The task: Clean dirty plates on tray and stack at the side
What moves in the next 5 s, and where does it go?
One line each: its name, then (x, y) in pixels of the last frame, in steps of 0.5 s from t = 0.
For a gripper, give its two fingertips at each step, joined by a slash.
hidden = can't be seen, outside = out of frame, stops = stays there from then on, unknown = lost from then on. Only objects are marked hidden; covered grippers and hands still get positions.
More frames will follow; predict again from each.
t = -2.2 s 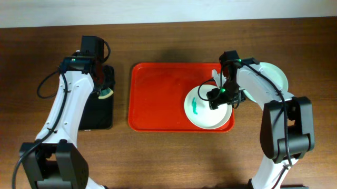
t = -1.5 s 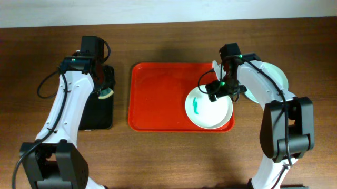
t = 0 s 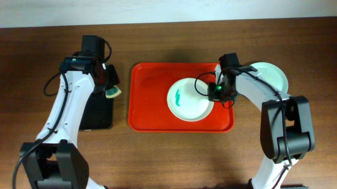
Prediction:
white plate: (191, 99) (182, 99) (173, 99) (164, 98) (163, 98) (163, 98) stops
green and yellow sponge: (112, 91) (127, 93) (142, 95) (157, 98) (162, 99) (162, 98) (161, 95) (157, 93) (154, 98) (159, 103) (147, 100)
robot's left gripper: (110, 84)/(110, 84) (141, 88)/(141, 88) (156, 94)/(156, 94) (158, 92)/(158, 92) (163, 94)/(163, 94) (144, 92)/(144, 92) (162, 89)/(162, 89) (158, 87)/(158, 87) (144, 86)/(144, 86) (161, 100)/(161, 100) (142, 96)/(142, 96)
robot's right gripper: (210, 98)/(211, 98) (188, 95)/(188, 95) (186, 96)/(186, 96) (185, 96)/(185, 96) (185, 97)/(185, 97) (184, 97)/(184, 97) stops

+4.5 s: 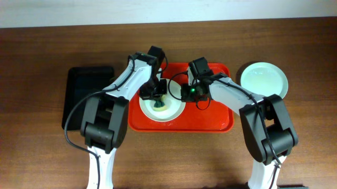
white plate: (162, 100) (161, 99) (160, 100) (160, 100) (160, 101) (160, 100) (160, 100) (162, 100) (169, 91) (176, 75) (179, 79)
green and yellow sponge: (159, 103) (147, 100) (141, 97) (153, 105) (145, 104) hidden (92, 94) stops
robot's left gripper: (161, 100)/(161, 100) (142, 96)/(142, 96) (141, 93)/(141, 93) (156, 103)/(156, 103) (137, 96)/(137, 96) (101, 81)/(101, 81) (93, 93)/(93, 93) (85, 95)/(94, 87) (89, 89)/(106, 73) stops
robot's right gripper: (184, 97)/(184, 97) (183, 97)/(183, 97) (181, 98)/(181, 98) (182, 98)/(182, 98) (181, 98)/(182, 98) (182, 98)/(182, 98) (182, 98)/(182, 98) (182, 98)/(182, 98) (188, 81)/(188, 81) (177, 65)/(177, 65) (181, 64)/(181, 64)

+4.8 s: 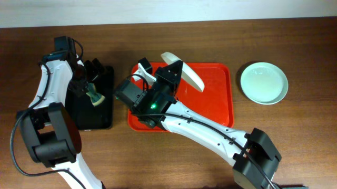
white plate: (183, 72) (198, 81) (249, 79) (268, 79) (264, 82) stops
robot's right gripper: (182, 62)/(182, 62) (199, 65)/(199, 65) (275, 80)/(275, 80) (287, 91)/(287, 91) (274, 85)/(287, 96) (269, 87)/(294, 100) (237, 122)/(265, 124) (234, 125)/(262, 128) (231, 130)/(257, 124) (232, 117)/(257, 113) (234, 113)/(260, 112)

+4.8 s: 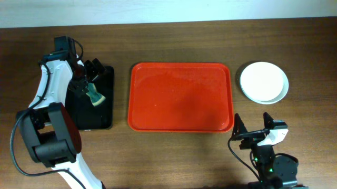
robot's left gripper: (89, 89)/(106, 73) (89, 89)/(106, 73) (89, 89)/(106, 73) (89, 89)/(106, 73) (89, 89)/(106, 73) (80, 75)/(104, 63) (82, 111)/(112, 110) (80, 126)/(110, 124) (86, 116)/(115, 117) (86, 120)/(114, 119) (84, 120)/(113, 119)

